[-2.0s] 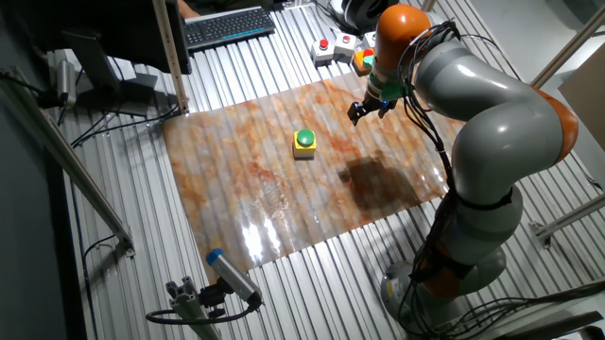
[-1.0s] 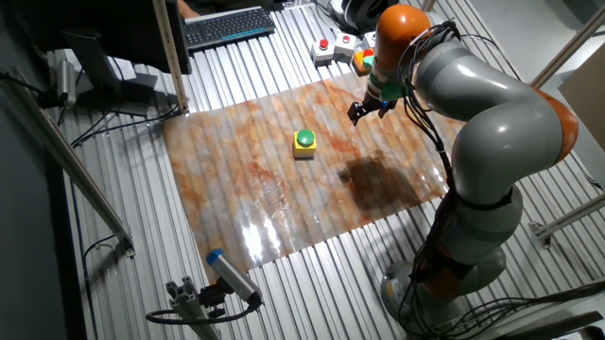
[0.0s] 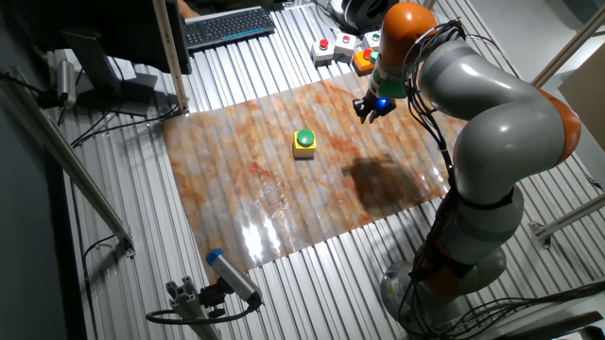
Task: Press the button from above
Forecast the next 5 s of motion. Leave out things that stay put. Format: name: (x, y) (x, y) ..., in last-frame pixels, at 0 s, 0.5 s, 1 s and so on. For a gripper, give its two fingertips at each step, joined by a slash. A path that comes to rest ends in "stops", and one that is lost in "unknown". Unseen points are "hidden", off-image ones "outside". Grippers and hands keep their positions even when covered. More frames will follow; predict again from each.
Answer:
gripper: (358, 121)/(370, 121) (364, 121)/(364, 121) (364, 121)/(364, 121) (364, 121)/(364, 121) (364, 121)/(364, 121) (364, 121)/(364, 121) (363, 121)/(363, 121) (360, 121)/(360, 121) (352, 125)/(352, 125) (346, 126)/(346, 126) (339, 129)/(339, 129)

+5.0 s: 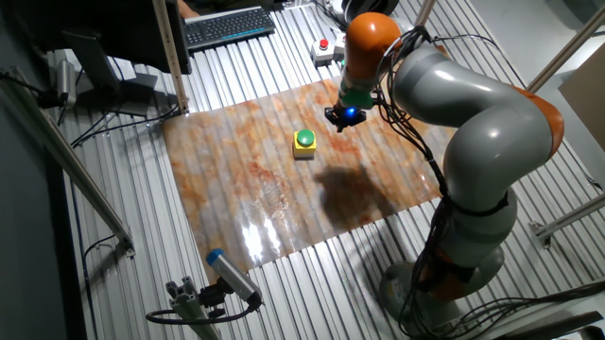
gripper: (339, 129)/(339, 129) (332, 134)/(332, 134) (324, 134)/(324, 134) (322, 134)/(322, 134) (322, 133)/(322, 133) (322, 132)/(322, 132) (323, 129)/(323, 129) (321, 133)/(321, 133) stops

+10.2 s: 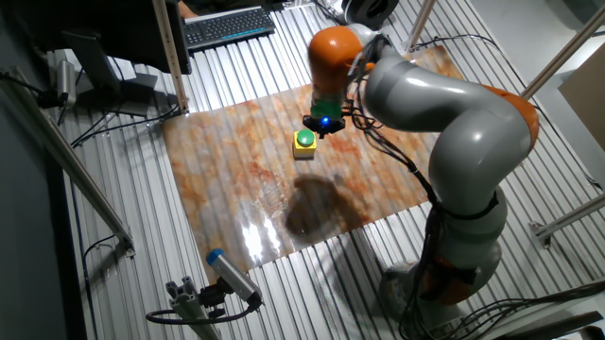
gripper: (320, 136)/(320, 136) (320, 136)/(320, 136) (321, 136)/(321, 136) (320, 136)/(320, 136) (320, 136)/(320, 136) (320, 136)/(320, 136) (320, 136)/(320, 136) (320, 136)/(320, 136) (319, 135)/(319, 135) (316, 127)/(316, 127) (314, 122)/(314, 122)

